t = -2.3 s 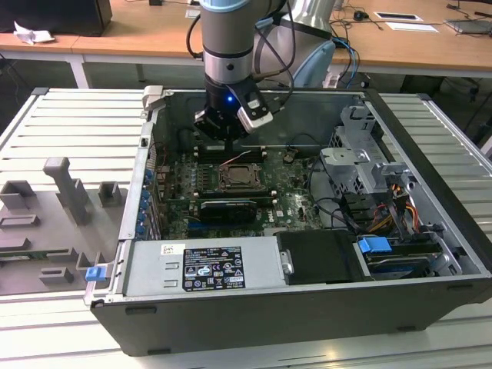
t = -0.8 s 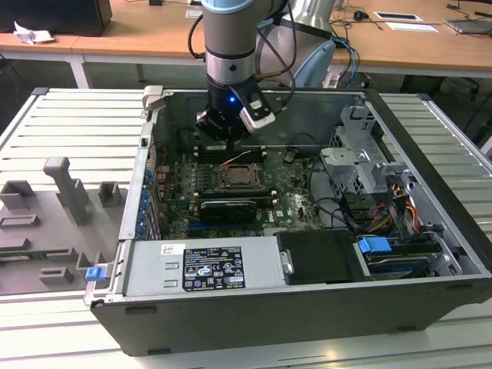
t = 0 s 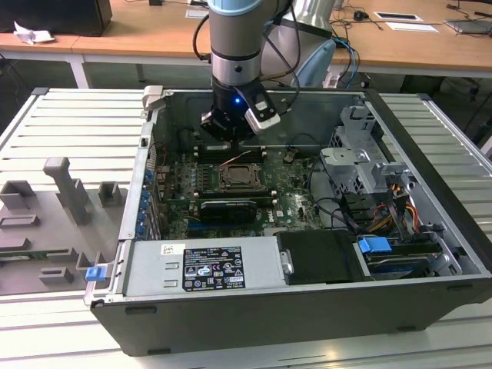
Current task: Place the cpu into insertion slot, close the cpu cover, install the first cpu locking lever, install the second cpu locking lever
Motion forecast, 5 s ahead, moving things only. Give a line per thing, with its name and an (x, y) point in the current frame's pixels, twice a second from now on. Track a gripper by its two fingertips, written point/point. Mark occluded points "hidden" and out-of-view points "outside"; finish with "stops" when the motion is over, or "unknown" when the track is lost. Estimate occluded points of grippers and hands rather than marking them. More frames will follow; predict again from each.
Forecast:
gripper: (235, 155)/(235, 155) (236, 155)/(236, 155) (236, 155)/(236, 155) (239, 155)/(238, 155) (240, 155)/(239, 155) (242, 155)/(242, 155) (243, 157)/(243, 157) (244, 159)/(244, 159) stops

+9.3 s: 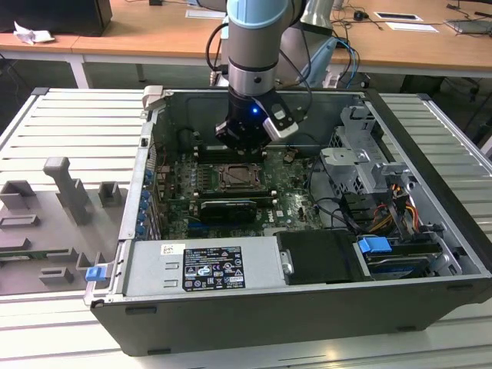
gripper: (247, 163)/(246, 163) (247, 164)/(246, 164) (247, 165)/(246, 165) (247, 164)/(247, 164) (247, 163)/(247, 163) (247, 164)/(247, 164) (248, 165)/(247, 165) (248, 162)/(248, 162) (248, 162)/(248, 162) (248, 169)/(248, 169) (249, 174)/(248, 174)

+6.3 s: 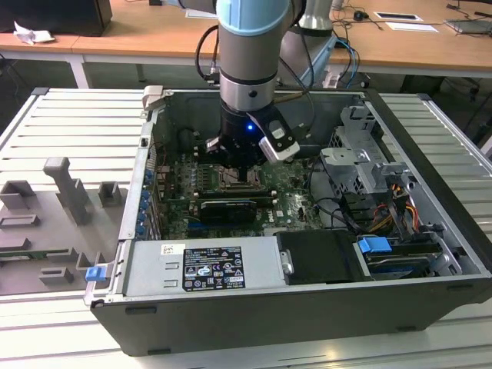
second metal cpu locking lever: (238, 179) (238, 180) (238, 181) (238, 183) (238, 184) (237, 186) stops
gripper: (242, 181)/(241, 181) (236, 183)/(236, 183) (232, 187)/(231, 187) (229, 186)/(229, 186) (228, 187)/(228, 187) (226, 187)/(226, 187) (223, 189)/(222, 189) (221, 190)/(221, 190) (221, 190)/(220, 190) (218, 190)/(217, 190) (217, 188)/(217, 188)

